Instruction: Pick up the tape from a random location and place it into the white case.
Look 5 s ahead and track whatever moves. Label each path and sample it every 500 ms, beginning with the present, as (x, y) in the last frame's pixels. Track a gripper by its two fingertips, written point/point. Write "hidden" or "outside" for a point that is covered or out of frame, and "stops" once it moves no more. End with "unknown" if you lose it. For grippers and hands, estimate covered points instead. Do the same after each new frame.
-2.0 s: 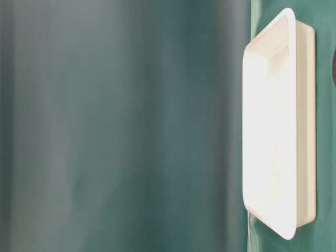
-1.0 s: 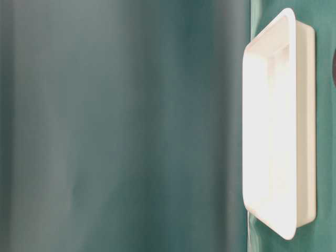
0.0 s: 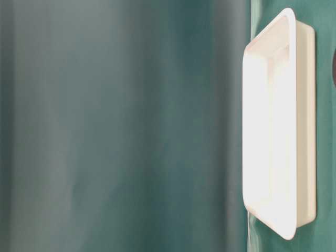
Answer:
left gripper: outside outside outside outside (30, 131)/(44, 134) (71, 80)/(78, 84) (113, 30)/(112, 34) (133, 9)/(130, 14) (139, 10)/(137, 15) (145, 9)/(144, 14) outside

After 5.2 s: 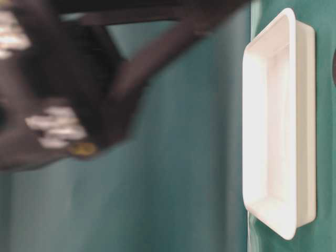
white tape roll: hidden hidden hidden hidden hidden hidden hidden hidden (302, 59) (52, 59) (15, 61)
left gripper: outside outside outside outside outside outside outside outside (315, 24)/(320, 29) (86, 24)/(104, 26) (26, 37)/(50, 38)

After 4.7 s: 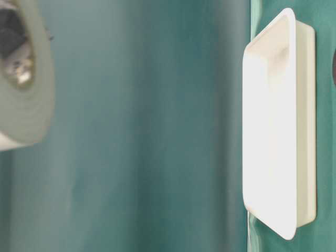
white tape roll: (16, 61) (15, 61) (15, 61) (46, 74) (76, 86) (105, 114) (114, 128) (120, 129) (143, 131) (205, 136) (262, 142)
left gripper: (26, 37)/(51, 38) (25, 37)/(49, 38) (26, 37)/(50, 39) (58, 59)/(72, 62) (90, 81)/(95, 85) (115, 113)/(116, 116) (123, 128)/(124, 130) (128, 128)/(129, 131) (151, 130)/(152, 133) (213, 136)/(213, 138) (268, 140)/(267, 143)

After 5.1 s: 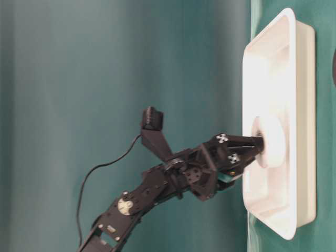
white tape roll: (268, 142) (274, 142) (283, 138) stops
left gripper: (275, 141)/(274, 143) (280, 140)/(279, 143) (278, 138)/(275, 140) (226, 133)/(223, 140) (173, 128)/(172, 140) (142, 126)/(142, 140) (149, 128)/(148, 137) (148, 129)/(146, 133) outside outside outside

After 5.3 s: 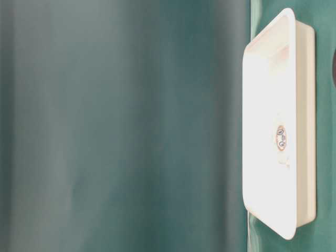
right gripper: outside outside (163, 11)/(156, 14) (173, 8)/(166, 13) (184, 7)/(177, 13) outside outside outside outside outside outside

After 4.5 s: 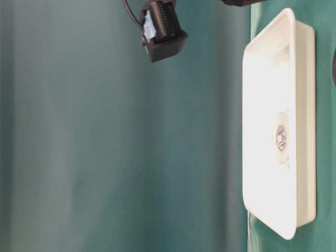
red tape roll: hidden hidden hidden hidden hidden hidden (323, 1) (263, 3) (182, 3) (149, 1) (144, 1)

